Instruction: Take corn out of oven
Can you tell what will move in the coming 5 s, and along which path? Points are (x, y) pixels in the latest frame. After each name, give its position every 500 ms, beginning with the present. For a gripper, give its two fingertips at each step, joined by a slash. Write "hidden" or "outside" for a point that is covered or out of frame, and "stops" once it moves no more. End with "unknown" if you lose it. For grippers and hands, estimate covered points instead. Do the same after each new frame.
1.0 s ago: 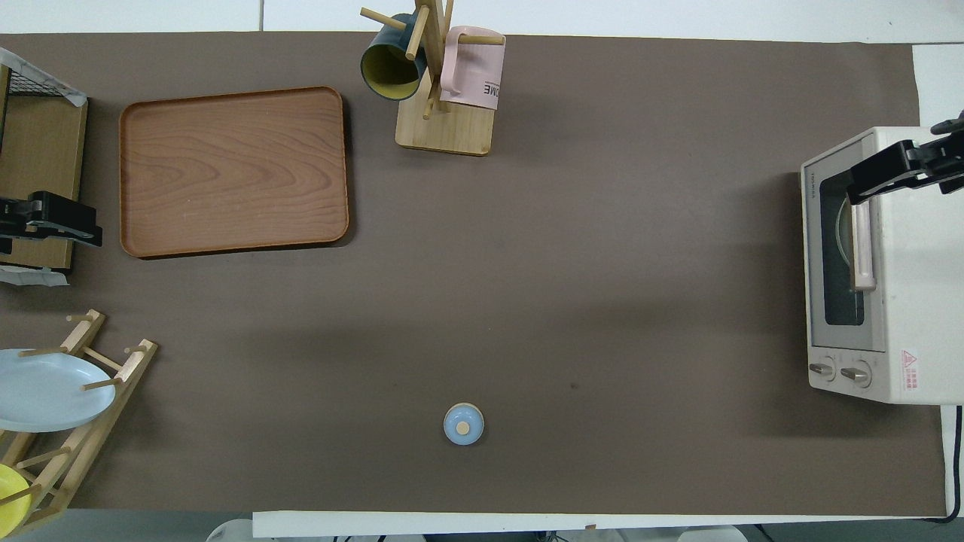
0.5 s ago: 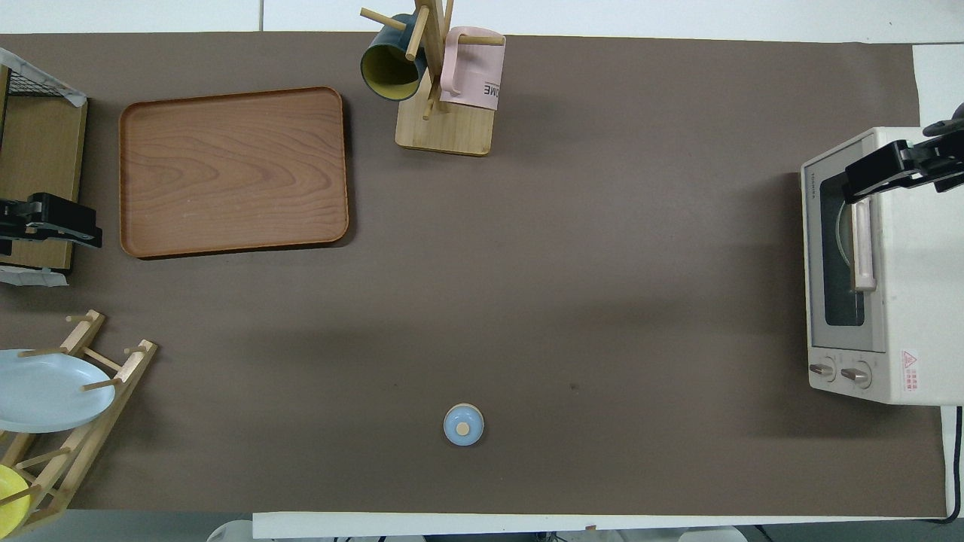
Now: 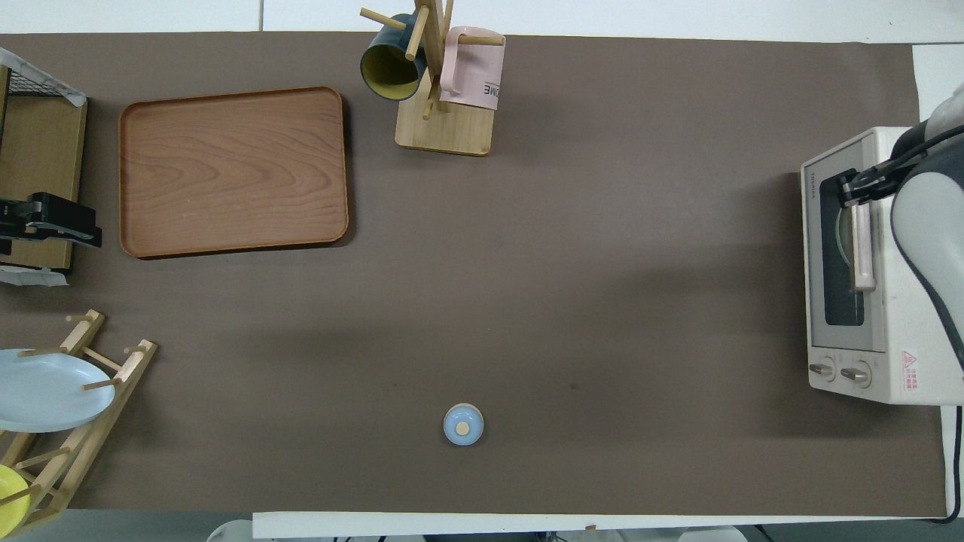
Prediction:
toaster oven door: (843, 244) (843, 244) (833, 244) (775, 252) (759, 256) stops
pale green plate: hidden hidden hidden hidden (833, 233) (833, 233) hidden hidden (631, 257) (461, 295) (450, 291)
yellow corn cob: hidden hidden hidden hidden (836, 242) (826, 235) (808, 226) (756, 234) (651, 248) (468, 288) (456, 289)
robot's right gripper: (860, 198)/(844, 202) (851, 228)/(851, 228) (836, 232)/(836, 232) (705, 225)/(705, 225) (669, 225)/(667, 225) (769, 227)/(730, 231) (782, 245)/(749, 248) (736, 249)/(733, 250) (568, 269)/(567, 270) (412, 298)/(410, 298) (399, 282)/(381, 282)

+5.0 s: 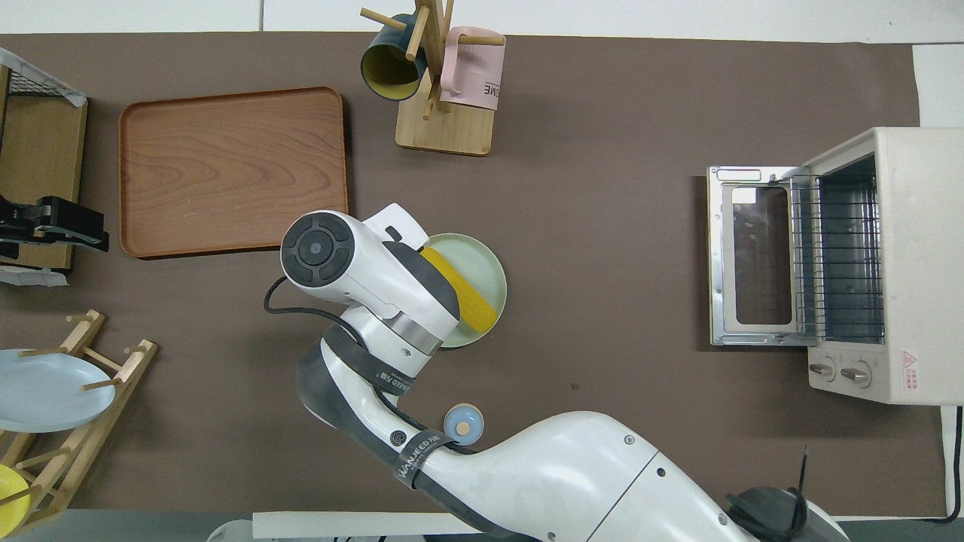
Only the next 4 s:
toaster oven door: (759, 256) (759, 256) (759, 256) (760, 255) (772, 251) (794, 247) (843, 244) stops
yellow corn cob: (456, 289) (450, 293) (449, 294) (449, 294) (449, 294) (449, 294) (449, 291) (286, 214) (245, 174)
robot's left gripper: (98, 241)/(14, 248) (294, 263)/(232, 285) (349, 264)/(294, 291) (349, 264)/(294, 291) (398, 256)/(351, 291) (439, 237)/(397, 272) (461, 274)/(438, 295) (307, 206)/(282, 218) (259, 172)/(234, 174)
robot's right gripper: (399, 282)/(381, 282) (549, 216)/(527, 217) (642, 231)/(641, 231) (692, 230)/(691, 230) (709, 225)/(708, 226) (778, 207)/(777, 207) (858, 200)/(833, 210) (958, 185)/(873, 206) (953, 205)/(867, 215)

